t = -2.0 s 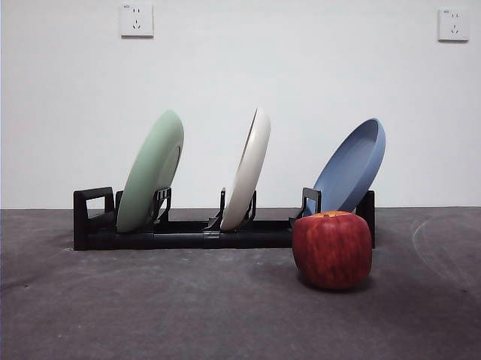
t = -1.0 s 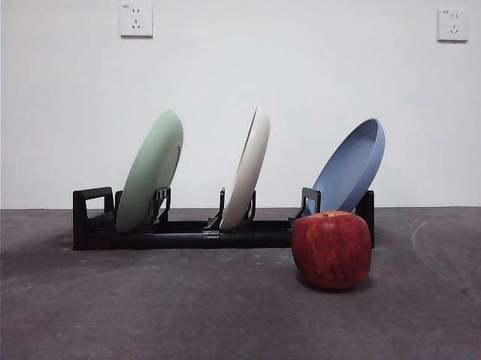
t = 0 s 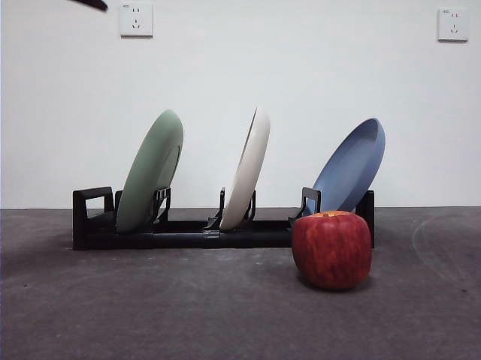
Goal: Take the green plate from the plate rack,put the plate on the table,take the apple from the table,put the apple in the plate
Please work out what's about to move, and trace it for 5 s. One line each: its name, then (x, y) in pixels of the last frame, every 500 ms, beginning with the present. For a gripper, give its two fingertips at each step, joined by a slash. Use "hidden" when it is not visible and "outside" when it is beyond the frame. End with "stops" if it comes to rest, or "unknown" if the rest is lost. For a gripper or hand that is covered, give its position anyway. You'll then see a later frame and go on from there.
green plate: (150, 171) (150, 171) (150, 171) (149, 172) (153, 162) (151, 69) (136, 11) (116, 57) (106, 195) (107, 265) (111, 273)
left gripper: (107, 9)/(143, 0) (137, 78)/(177, 56) (148, 121)/(186, 100) (163, 119)/(177, 113) (170, 110)/(178, 107) outside outside outside (168, 232)/(177, 236) (164, 259)/(185, 268) (156, 191)/(197, 193)

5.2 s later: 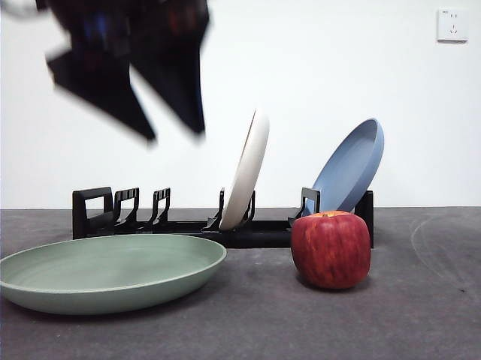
red apple: (331, 250) (331, 250) (331, 250) (330, 250) (327, 251) (330, 248) (210, 103) (108, 135) (129, 231) (119, 241) (117, 244)
right gripper: outside (338, 57)/(398, 86) (304, 186)/(374, 195) (293, 227)/(358, 222) (302, 226)/(350, 220) (303, 222)/(351, 218) (195, 67)/(246, 86) (85, 99)/(146, 117) (103, 208)/(161, 206) (92, 214)/(154, 214) (90, 213)/(153, 218)

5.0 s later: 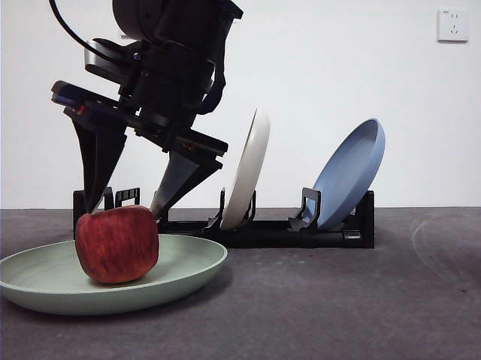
right gripper: (89, 213)/(153, 218) (102, 138)/(164, 153) (147, 61)/(200, 78) outside outside outside outside outside outside outside outside

